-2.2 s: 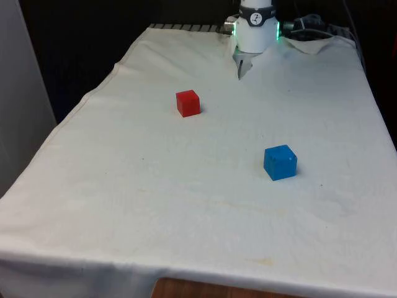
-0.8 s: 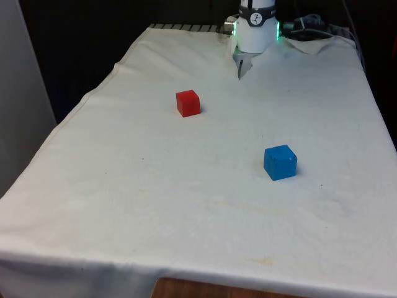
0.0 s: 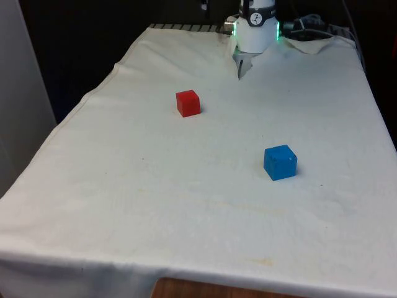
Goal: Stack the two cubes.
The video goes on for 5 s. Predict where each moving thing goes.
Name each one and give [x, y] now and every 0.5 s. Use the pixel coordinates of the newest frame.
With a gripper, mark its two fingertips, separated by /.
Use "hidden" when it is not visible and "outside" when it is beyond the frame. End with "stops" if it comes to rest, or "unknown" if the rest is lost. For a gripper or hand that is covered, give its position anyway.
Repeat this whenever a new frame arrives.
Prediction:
black two-finger gripper: [207, 17]/[246, 16] [205, 32]/[242, 27] [196, 44]/[232, 37] [190, 52]/[225, 44] [183, 59]/[217, 51] [174, 68]/[208, 60] [174, 74]/[208, 67] [175, 81]/[210, 73] [177, 87]/[212, 79] [179, 90]/[213, 83] [181, 94]/[215, 87]

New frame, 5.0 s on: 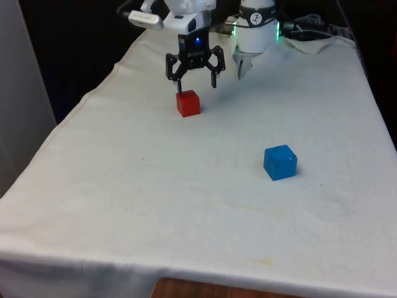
red cube: [188, 103] [188, 103] [188, 103] [188, 103] [189, 101] [188, 95] [187, 87] [186, 76] [188, 62] [195, 63] [210, 68]
black two-finger gripper: [181, 94]/[215, 87] [177, 99]/[212, 93] [174, 105]/[208, 99] [175, 109]/[204, 104] [179, 109]/[200, 105] [178, 103]/[199, 99] [176, 95]/[199, 90] [175, 85]/[198, 80] [177, 72]/[201, 66] [184, 73]/[208, 67] [198, 79]/[223, 72]

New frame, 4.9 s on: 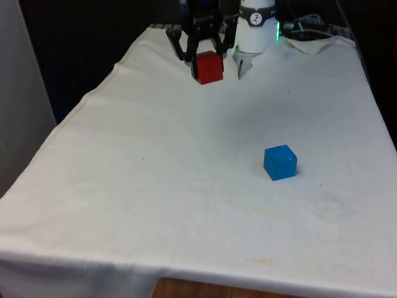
red cube: [208, 67] [217, 72] [228, 76] [249, 87] [279, 96] [305, 104] [307, 116] [305, 126] [296, 136] [285, 144] [281, 147]
black two-finger gripper: [196, 78]/[221, 71] [205, 83]/[231, 75] [216, 88]/[243, 80] [236, 99]/[264, 90] [267, 109]/[293, 98] [293, 117]/[319, 105] [296, 129]/[321, 117] [294, 140]/[318, 127] [285, 149]/[309, 136] [272, 157]/[300, 143] [261, 158]/[303, 139]

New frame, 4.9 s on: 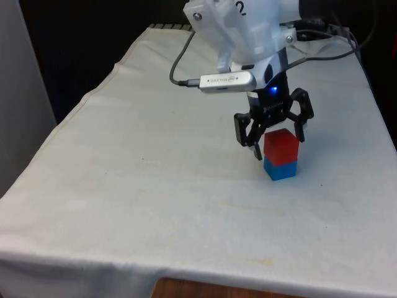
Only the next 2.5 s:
black two-finger gripper: [260, 159]/[301, 141] [265, 152]/[308, 133] [274, 130]/[319, 112] [276, 110]/[322, 94] [276, 99]/[323, 83] [275, 90]/[323, 74]

